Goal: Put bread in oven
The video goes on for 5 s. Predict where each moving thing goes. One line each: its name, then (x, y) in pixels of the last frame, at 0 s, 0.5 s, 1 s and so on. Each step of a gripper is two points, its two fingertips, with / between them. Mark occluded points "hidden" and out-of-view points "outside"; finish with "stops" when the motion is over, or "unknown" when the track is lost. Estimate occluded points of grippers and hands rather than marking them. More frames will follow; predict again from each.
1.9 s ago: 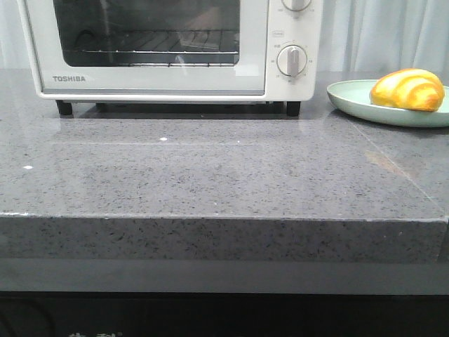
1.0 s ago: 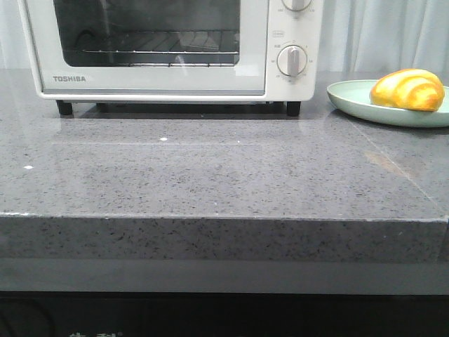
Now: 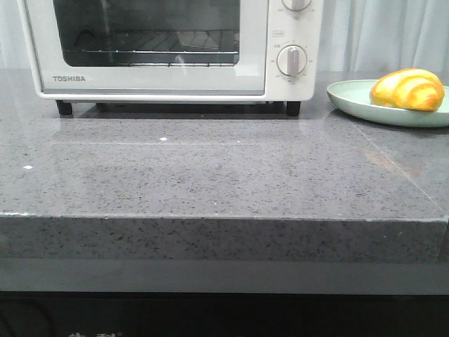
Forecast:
oven door with glass window: (147, 42) (147, 42) (147, 42) (147, 42) (147, 42) (146, 43) (144, 44) (140, 63) (138, 110) (138, 119) (138, 119)

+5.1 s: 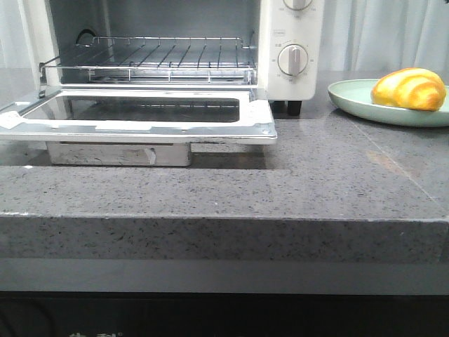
golden croissant bread: (408, 91) (408, 91) (407, 91) (408, 70) (412, 28) (348, 12) (201, 33) (163, 26) (173, 30) (175, 39) (176, 40)
robot's right gripper: outside (412, 48)/outside (400, 74)/(440, 104) (398, 66)/(423, 85) outside outside (200, 12)/(232, 41) (159, 7)/(186, 32) (174, 2)/(199, 26) outside/(207, 36) outside/(208, 22)

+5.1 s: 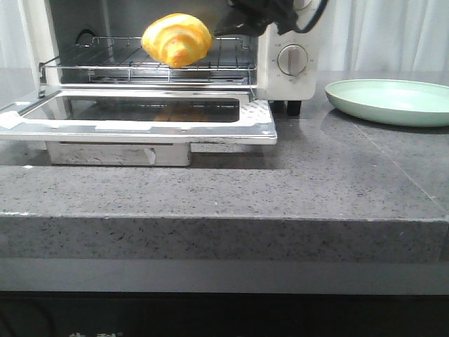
robot's right gripper: outside/(212, 22) outside outside outside outside outside outside outside outside outside outside

